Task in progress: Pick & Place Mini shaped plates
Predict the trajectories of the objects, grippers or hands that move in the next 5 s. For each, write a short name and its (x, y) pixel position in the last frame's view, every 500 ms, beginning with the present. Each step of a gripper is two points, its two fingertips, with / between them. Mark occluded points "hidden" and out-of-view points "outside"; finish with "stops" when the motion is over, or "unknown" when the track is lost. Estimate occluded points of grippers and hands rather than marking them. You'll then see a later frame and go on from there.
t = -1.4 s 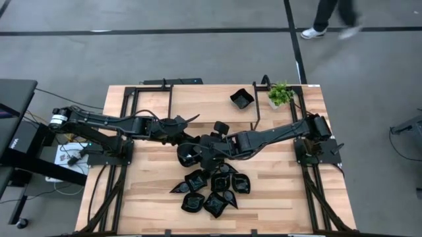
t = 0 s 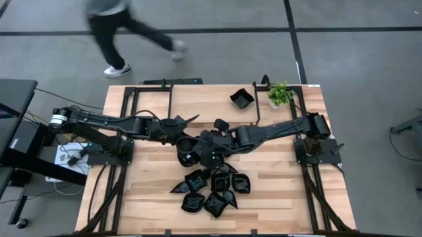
black square mini plate: (187, 145) (187, 145) (187, 145) (187, 145) (187, 145) (186, 145) (186, 144) (186, 144) (186, 144) (185, 146) (203, 145)
robot's left gripper: (194, 139)/(194, 140) (194, 139)/(194, 140) (194, 139)/(194, 140) (194, 139)/(194, 140) (194, 139)/(194, 140) (194, 139)/(194, 140) (194, 140)/(194, 140) (194, 140)/(194, 140) (193, 139)/(195, 142) (191, 137)/(193, 140) (187, 130)/(188, 134)
robot's right gripper: (203, 145)/(205, 139) (203, 144)/(205, 139) (203, 145)/(205, 140) (201, 146)/(203, 141) (200, 146)/(202, 141) (201, 144)/(202, 142) (201, 144)/(202, 142) (201, 143)/(201, 143) (201, 144)/(201, 143) (202, 144)/(202, 143) (208, 137)/(208, 137)

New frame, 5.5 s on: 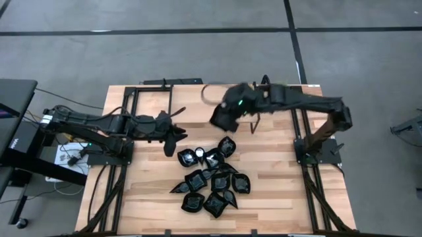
black square mini plate: (223, 118) (234, 99) (242, 91) (242, 96) (242, 97) stops
robot's left gripper: (186, 131)/(187, 135) (185, 127)/(187, 130) (185, 126)/(187, 130) (185, 126)/(188, 129) (186, 126)/(188, 129) (186, 126)/(188, 129) (186, 126)/(188, 129) (186, 128)/(188, 132) (192, 138)/(194, 142) (194, 144)/(196, 148) (193, 152)/(194, 156)
robot's right gripper: (224, 108)/(225, 107) (240, 83)/(240, 83) (246, 84)/(246, 84) (246, 87)/(246, 87) (243, 90)/(243, 90) (244, 91)/(244, 90) (244, 89)/(246, 88) (244, 79)/(246, 78) (235, 95)/(236, 92) (236, 130)/(236, 127) (226, 158)/(226, 155)

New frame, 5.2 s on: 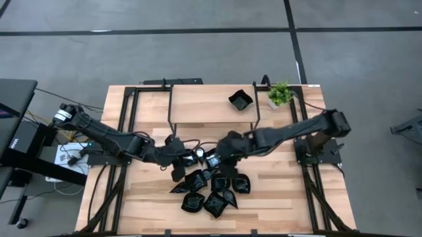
robot's right gripper: (220, 160)/(221, 157) (218, 168)/(218, 165) (219, 169)/(218, 166) (218, 168)/(218, 166) (219, 169)/(218, 166) (218, 167)/(217, 163) (218, 168)/(217, 164) (219, 169)/(218, 164) (236, 160)/(235, 155) (230, 153)/(230, 149) (223, 161)/(222, 156)

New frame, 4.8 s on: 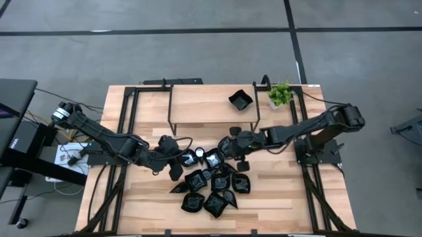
robot's right gripper: (224, 156)/(223, 152) (222, 166)/(221, 162) (219, 169)/(218, 164) stops

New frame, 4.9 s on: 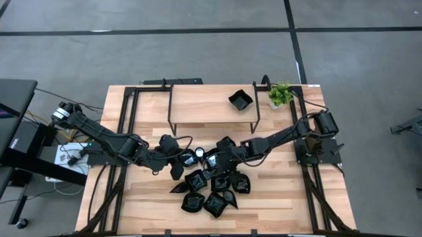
robot's right gripper: (218, 168)/(216, 164) (218, 168)/(217, 164) (219, 167)/(218, 163) (220, 166)/(218, 162) (220, 166)/(219, 162) (220, 165)/(219, 163) (220, 165)/(219, 163) (217, 164)/(217, 163) (217, 163)/(217, 163) (215, 162)/(215, 162) (214, 161)/(214, 161)

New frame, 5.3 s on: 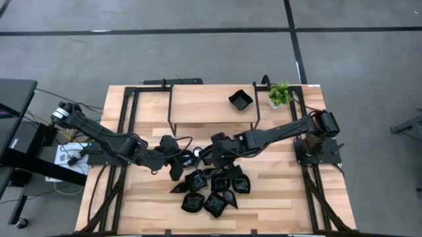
black square mini plate: (210, 155) (215, 151) (228, 142) (232, 126) (236, 111) (240, 95) (240, 94) (239, 97) stops
robot's right gripper: (217, 161)/(217, 161) (225, 158)/(225, 158) (237, 148)/(237, 148) (244, 116)/(244, 116) (245, 97)/(245, 97) (239, 102)/(239, 102) (239, 102)/(239, 102) (239, 103)/(239, 102) (237, 102)/(238, 100) (249, 90)/(251, 87) (243, 132)/(243, 129)

